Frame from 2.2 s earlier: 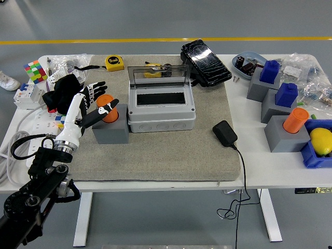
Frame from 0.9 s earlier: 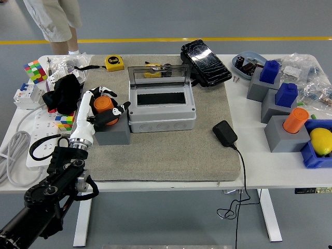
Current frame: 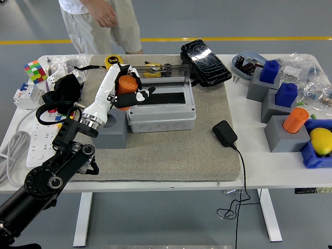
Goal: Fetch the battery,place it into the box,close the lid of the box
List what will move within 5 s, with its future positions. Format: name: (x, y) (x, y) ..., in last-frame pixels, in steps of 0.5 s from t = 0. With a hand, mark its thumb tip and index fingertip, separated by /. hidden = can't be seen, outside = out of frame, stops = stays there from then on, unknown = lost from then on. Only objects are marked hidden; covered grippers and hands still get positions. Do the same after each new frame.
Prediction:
orange cylindrical battery: (126, 92) (158, 88) (172, 92) (164, 91) (162, 95) (158, 102) (159, 102) stops
transparent box lid: (159, 76) (159, 76) (159, 76) (159, 76) (160, 75) (160, 74) (159, 75) (160, 76) (161, 80) (162, 86) (162, 93)
black and white robot hand: (155, 88)/(141, 86) (185, 101)/(177, 87) (191, 109)/(190, 93) (182, 107)/(185, 83) (184, 107)/(186, 82) (187, 104)/(190, 75) (191, 91)/(190, 60) (184, 91)/(179, 59) (190, 102)/(186, 71) (191, 113)/(185, 82) (186, 121)/(179, 91)
human hand: (115, 14)/(117, 25) (123, 26)/(124, 35) (131, 42)/(136, 47) (127, 80)/(141, 77) (126, 80)/(139, 78) (126, 80)/(139, 78) (126, 80)/(139, 78) (125, 80)/(137, 77) (128, 86)/(137, 79) (129, 86)/(139, 82) (119, 65)/(122, 65)

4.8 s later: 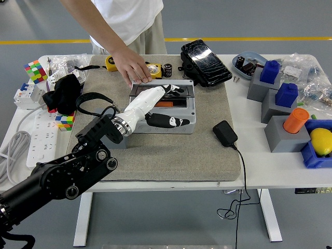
black and white robot hand: (189, 122)/(184, 91) (181, 119)/(173, 90) (120, 70)/(107, 51) (90, 60)/(78, 47) (77, 57)/(64, 45) (76, 62)/(63, 50) (75, 63)/(62, 52) (74, 62)/(61, 51) (74, 63)/(62, 52) (76, 62)/(63, 52) (79, 61)/(66, 50)
human hand: (130, 86)/(140, 83) (103, 33)/(95, 38) (51, 2)/(47, 6) outside outside outside outside outside outside outside outside

